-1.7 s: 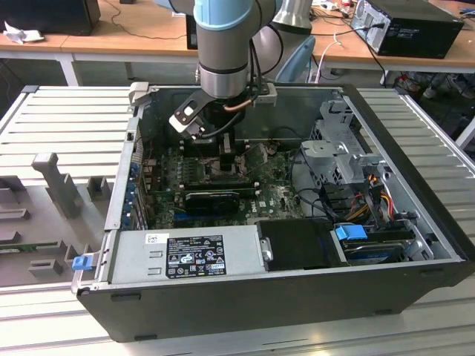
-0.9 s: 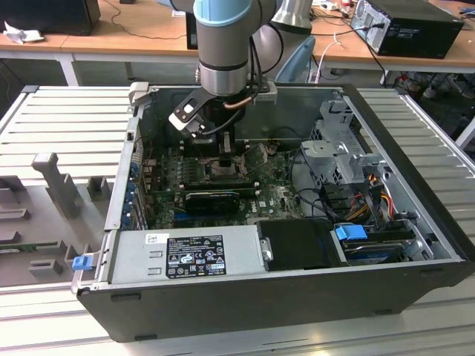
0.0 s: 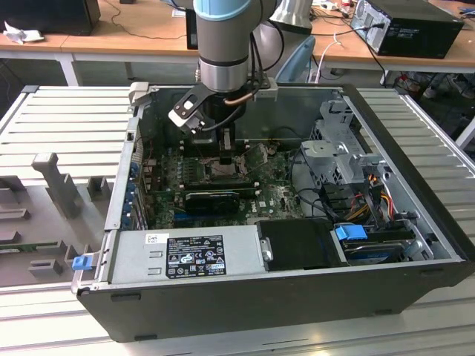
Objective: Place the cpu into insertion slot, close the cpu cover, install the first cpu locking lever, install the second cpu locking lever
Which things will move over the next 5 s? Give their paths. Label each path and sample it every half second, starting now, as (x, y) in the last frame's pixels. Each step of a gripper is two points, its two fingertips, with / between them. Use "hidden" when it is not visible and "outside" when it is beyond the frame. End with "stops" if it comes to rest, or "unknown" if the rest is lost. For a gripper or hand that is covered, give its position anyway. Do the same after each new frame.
metal CPU socket cover: (255, 158) (255, 158) (255, 158) (255, 158) (255, 158) (255, 158) (254, 158) (253, 157) (251, 157) (245, 156) (241, 156)
gripper: (225, 165)/(225, 165) (234, 165)/(234, 165) (237, 153)/(237, 152) (250, 152)/(250, 151) (266, 151)/(266, 151) (274, 151)/(274, 151) (275, 153)/(275, 153) (272, 154)/(272, 154) (268, 155)/(268, 154) (261, 155)/(261, 155) (250, 155)/(250, 155)

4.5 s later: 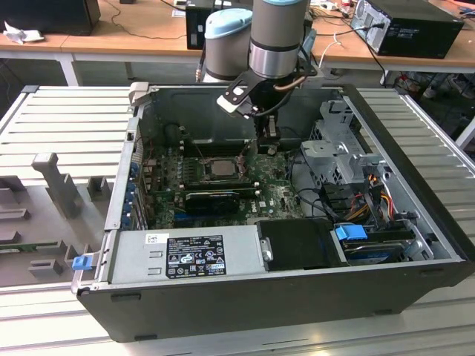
metal CPU socket cover: (245, 156) (241, 156) (231, 161) (224, 167) stops
gripper: (261, 155)/(261, 155) (250, 155)/(250, 155) (241, 156)/(241, 156) (236, 160)/(236, 160) (231, 162)/(231, 162) (228, 162)/(228, 162) stops

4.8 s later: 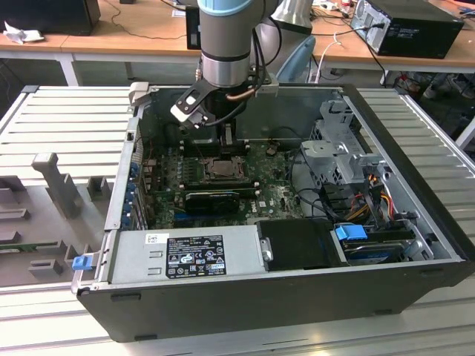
gripper: (225, 161)/(225, 161) (225, 161)/(225, 161) (225, 160)/(225, 160) (225, 151)/(225, 151) (225, 148)/(225, 147) stops

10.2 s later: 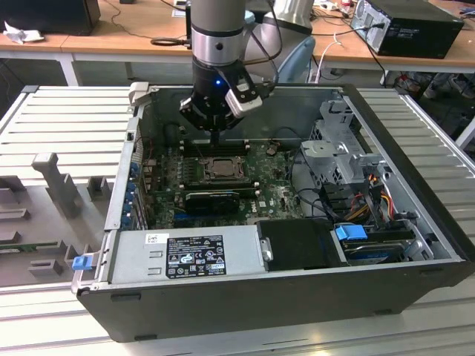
metal CPU locking lever: (196, 147) (196, 147) (196, 147) (196, 147) (196, 147) (199, 146) (207, 148) (219, 151) stops
gripper: (214, 146)/(213, 146) (203, 146)/(203, 146) (193, 147)/(193, 147) (185, 147)/(184, 147) (183, 144)/(183, 144) (185, 142)/(185, 142) (198, 141)/(198, 141) (211, 141)/(211, 141) (220, 139)/(219, 139) (219, 139)/(219, 139) (220, 143)/(220, 143)

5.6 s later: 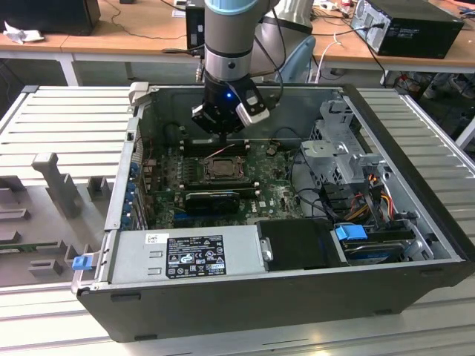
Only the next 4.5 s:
gripper: (222, 147)/(222, 147) (225, 148)/(225, 148) (227, 149)/(227, 149) (228, 151)/(227, 151) (228, 154)/(228, 154) (229, 155)/(228, 155) stops

